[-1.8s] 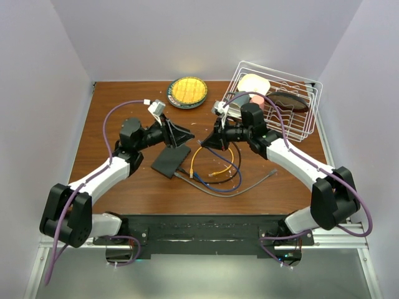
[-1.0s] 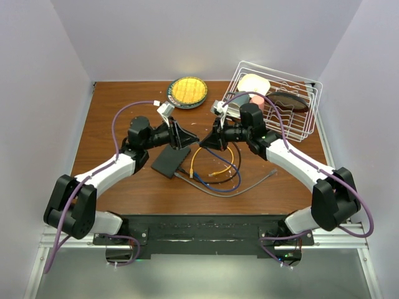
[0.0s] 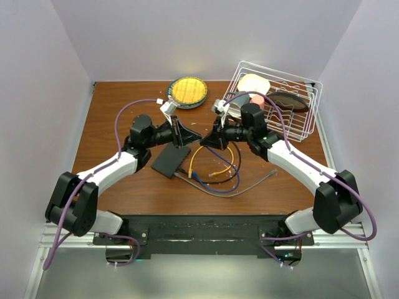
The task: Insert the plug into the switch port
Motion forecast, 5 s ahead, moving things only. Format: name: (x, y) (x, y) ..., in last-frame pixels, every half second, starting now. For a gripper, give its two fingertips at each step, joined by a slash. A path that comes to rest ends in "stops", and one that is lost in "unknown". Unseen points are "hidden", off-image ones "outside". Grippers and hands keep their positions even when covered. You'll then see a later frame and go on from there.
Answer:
blue network cable: (218, 171) (220, 164) (222, 158) (222, 158) (222, 158) (221, 157) (220, 157) (219, 156) stops
robot's left gripper: (201, 136)/(201, 136) (199, 135)/(199, 135) (191, 136)/(196, 138) (177, 138)/(187, 139) (175, 140)/(184, 140) (174, 141)/(183, 142) (173, 140)/(182, 140) (176, 135)/(184, 139) (185, 144)/(189, 148) (191, 148)/(191, 148) (190, 147)/(190, 147)
robot's right gripper: (200, 143)/(200, 143) (202, 135)/(202, 134) (204, 136)/(213, 128) (193, 168)/(202, 157) (195, 174)/(203, 164) (198, 176)/(198, 176) (197, 165)/(198, 165) (196, 163)/(196, 163) (195, 159)/(195, 159) (196, 158)/(197, 157) (192, 159)/(197, 150)

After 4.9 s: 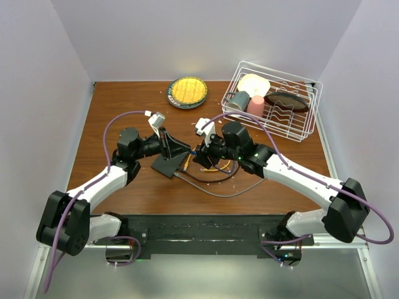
black network switch: (171, 160) (171, 160) (171, 160) (170, 159) (170, 159) (169, 158) (171, 156) (176, 154) (180, 153) stops
yellow network cable: (208, 156) (208, 156) (208, 156) (208, 156) (208, 156) (208, 156) (211, 155) (216, 153) (220, 152) (221, 151) (222, 149)
black network cable: (214, 161) (214, 161) (214, 161) (214, 161) (214, 161) (214, 161) (217, 161) (221, 160) (224, 160) stops
grey network cable: (225, 186) (225, 186) (225, 186) (225, 186) (225, 186) (225, 186) (228, 184) (232, 182) (235, 181) stops
robot's left gripper: (190, 147)/(190, 148) (189, 147)/(190, 148) (182, 142)/(191, 149) (155, 136)/(172, 135) (152, 141)/(169, 139) (151, 143)/(168, 141) (153, 145)/(169, 142) (156, 147)/(171, 144) (158, 147)/(173, 144) stops
robot's right gripper: (193, 160)/(198, 150) (191, 156)/(193, 154) (192, 154)/(192, 154) (187, 163)/(187, 162) (180, 163)/(180, 163) (183, 170)/(183, 170) (187, 169)/(188, 169) (193, 165)/(194, 165) (198, 167)/(199, 167) (202, 163)/(202, 163) (202, 161)/(202, 161)

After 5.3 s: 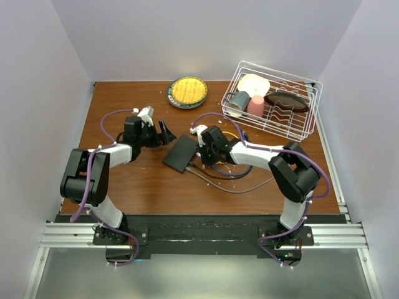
robot's left gripper: (161, 139)/(175, 137) (161, 140)/(176, 138) (162, 141)/(176, 139) (162, 141)/(176, 139) (166, 143)/(179, 141) (167, 142)/(180, 141) (169, 142)/(181, 141) (170, 141)/(182, 140) stops
robot's right gripper: (204, 162)/(205, 162) (205, 155)/(206, 155) (199, 162)/(199, 162) (201, 164)/(202, 164) (202, 165)/(203, 165) (198, 165)/(199, 165) (194, 167)/(194, 166) (194, 166)/(194, 166) (196, 165)/(196, 165) (195, 167)/(196, 167) (194, 167)/(194, 167)

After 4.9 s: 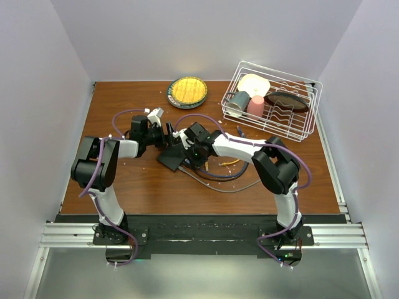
robot's right gripper: (193, 168)/(194, 168) (196, 166)/(196, 165) (195, 165)/(195, 165) (195, 165)/(195, 164) (193, 163)/(193, 163) (191, 163)/(191, 163) (190, 163)/(190, 163) (188, 163)/(189, 163) (187, 164)/(187, 164) stops

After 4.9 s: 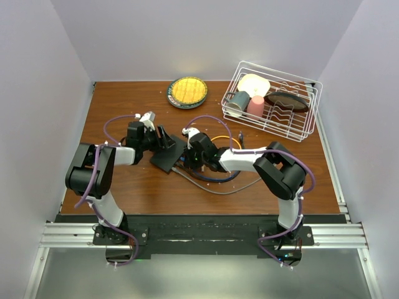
robot's left gripper: (166, 144)/(176, 143) (166, 143)/(175, 143) (167, 144)/(176, 144) (168, 144)/(177, 144) (167, 143)/(177, 143) (166, 147)/(180, 146) (162, 135)/(179, 135) (184, 152)/(196, 155) (194, 166)/(203, 169) (202, 166)/(203, 166) (196, 153)/(196, 154)
robot's right gripper: (185, 164)/(185, 164) (183, 163)/(183, 163) (182, 162)/(183, 162) (184, 163)/(184, 163) (185, 164)/(185, 163) (180, 167)/(192, 159) (190, 160)/(207, 150) (215, 149)/(233, 145) (220, 146)/(238, 143) stops

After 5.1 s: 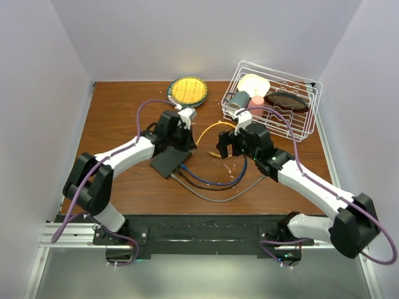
yellow network cable: (220, 140) (239, 156) (230, 176) (217, 191) (221, 190) (220, 188) (218, 186) (217, 184) (215, 183) stops
robot's left gripper: (195, 147)/(195, 147) (209, 151)/(209, 151) (203, 149)/(203, 149) (201, 148)/(201, 148) (195, 130)/(199, 134) (187, 133)/(196, 137) (194, 138)/(201, 142) (205, 143)/(206, 145) (206, 142)/(206, 142) (202, 137)/(202, 138) (201, 139)/(202, 139)
robot's right gripper: (217, 146)/(235, 138) (207, 152)/(220, 136) (203, 157)/(209, 146) (199, 160)/(200, 159) (201, 159)/(202, 158) (205, 154)/(205, 153) (203, 155)/(204, 154) (205, 152)/(205, 151) (201, 154)/(212, 143) (204, 149)/(208, 144) (202, 151)/(205, 148)

